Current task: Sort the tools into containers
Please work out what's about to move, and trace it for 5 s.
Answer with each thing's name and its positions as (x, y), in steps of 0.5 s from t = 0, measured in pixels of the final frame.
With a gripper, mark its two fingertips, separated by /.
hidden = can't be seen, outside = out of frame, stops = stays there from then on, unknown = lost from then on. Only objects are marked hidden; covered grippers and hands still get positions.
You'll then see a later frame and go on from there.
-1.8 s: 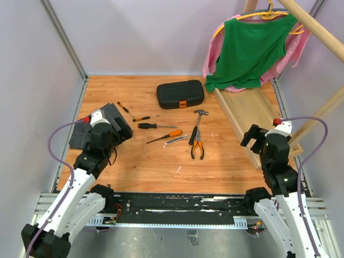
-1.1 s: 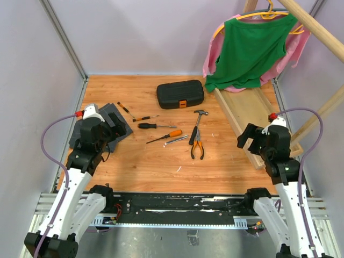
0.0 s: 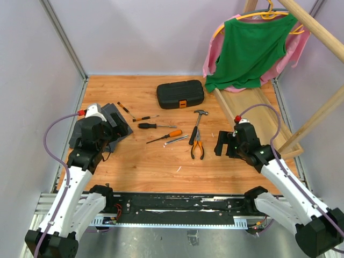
black tool case with orange latch: (180, 94) (180, 94) (180, 94) (180, 94) (180, 94) (180, 94) (180, 94) (180, 94) (180, 96) (180, 99) (179, 102)
claw hammer: (197, 126) (197, 126) (197, 126) (197, 126) (197, 126) (197, 126) (197, 126) (197, 126) (196, 128) (196, 130) (195, 134)
robot's left gripper: (108, 131)/(126, 124) (109, 131)/(127, 124) (108, 129)/(126, 123) (109, 129)/(127, 123) (112, 129)/(130, 124) (114, 128)/(132, 124) (116, 128)/(134, 125) (118, 129)/(135, 126) stops
robot's right gripper: (216, 149)/(234, 151) (206, 138)/(224, 139) (197, 118)/(215, 117) (189, 107)/(207, 105) (184, 98)/(201, 96) (180, 87)/(196, 85) (183, 80)/(199, 79) (186, 77)/(201, 78) (185, 78)/(199, 79) (184, 84)/(197, 84) (187, 95)/(200, 94)

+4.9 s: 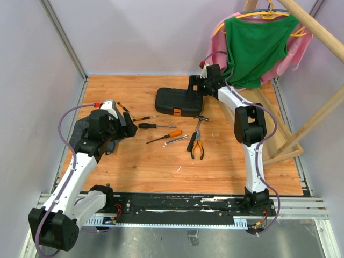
black tool case with orange latch: (179, 102) (178, 103) (177, 104) (177, 105) (177, 105) (177, 107) (175, 111) (174, 113) stops
claw hammer: (195, 133) (194, 136) (194, 138) (193, 139) (193, 139) (193, 140) (194, 142) stops
robot's left gripper: (119, 129)/(136, 127) (119, 129)/(136, 127) (118, 129)/(136, 127) (118, 130)/(135, 127) (118, 130)/(135, 127) (118, 130)/(136, 127) (118, 130)/(135, 127) (114, 130)/(132, 125) (124, 124)/(138, 115) (136, 121)/(149, 112) (148, 114)/(160, 106)
robot's right gripper: (186, 93)/(200, 93) (188, 108)/(201, 107) (187, 98)/(201, 93) (179, 92)/(192, 87) (176, 98)/(187, 94) (177, 103)/(188, 99) (182, 111)/(193, 109) (182, 121)/(196, 118) (192, 110)/(208, 106) (191, 105)/(206, 104) (181, 109)/(193, 108)

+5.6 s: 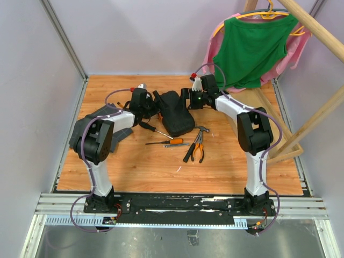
black tool case with orange latch: (174, 114) (175, 114) (181, 118) (189, 123) stops
claw hammer: (194, 144) (194, 144) (198, 145) (203, 148) stops
orange-handled pliers: (198, 149) (198, 149) (200, 151) (204, 155) stops
silver utility knife: (177, 145) (177, 145) (178, 149) (180, 155) stops
robot's left gripper: (157, 112)/(168, 106) (157, 115)/(169, 110) (167, 118)/(178, 115) (173, 124)/(186, 121) (159, 116)/(175, 112) (152, 123)/(168, 120) (154, 123)/(170, 120) (160, 124)/(175, 121) (165, 128)/(178, 125) (170, 128)/(181, 124) (173, 128)/(183, 123)
robot's right gripper: (175, 109)/(187, 109) (174, 113)/(186, 111) (183, 124)/(196, 122) (193, 125)/(208, 123) (197, 118)/(213, 117) (195, 116)/(211, 115) (191, 119)/(206, 119) (190, 119)/(204, 120) (194, 119)/(203, 121) (198, 119)/(204, 121) (199, 119)/(205, 121)

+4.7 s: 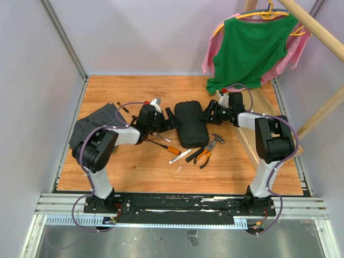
robot's left gripper: (171, 127)/(182, 123) (173, 131)/(182, 125) (176, 130)/(184, 124) (178, 129)/(184, 123) (179, 128)/(184, 122) (178, 127)/(184, 122) (176, 125)/(183, 121) (175, 122)/(181, 119) (170, 123)/(180, 118) (172, 123)/(181, 117) (173, 124)/(181, 118)

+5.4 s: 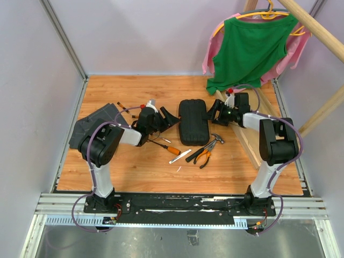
robot's left gripper: (173, 125)/(179, 120) (172, 122)/(179, 118) (173, 120)/(179, 117) (175, 115)/(179, 114) (167, 117)/(170, 117) (165, 120)/(171, 119) (172, 114)/(178, 114) (174, 115)/(180, 115) stops

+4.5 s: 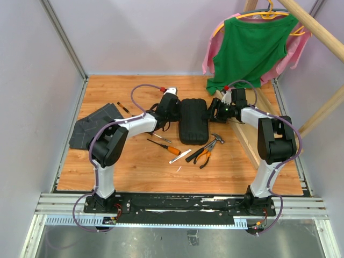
robot's left gripper: (175, 115)/(180, 115) (176, 115)/(178, 115) (168, 117)/(170, 117) (164, 118)/(168, 118) (171, 113)/(178, 113) (166, 121)/(171, 119) (171, 121)/(176, 119) (172, 121)/(176, 119) (173, 124)/(177, 121) (174, 124)/(176, 122) (174, 122)/(176, 119)

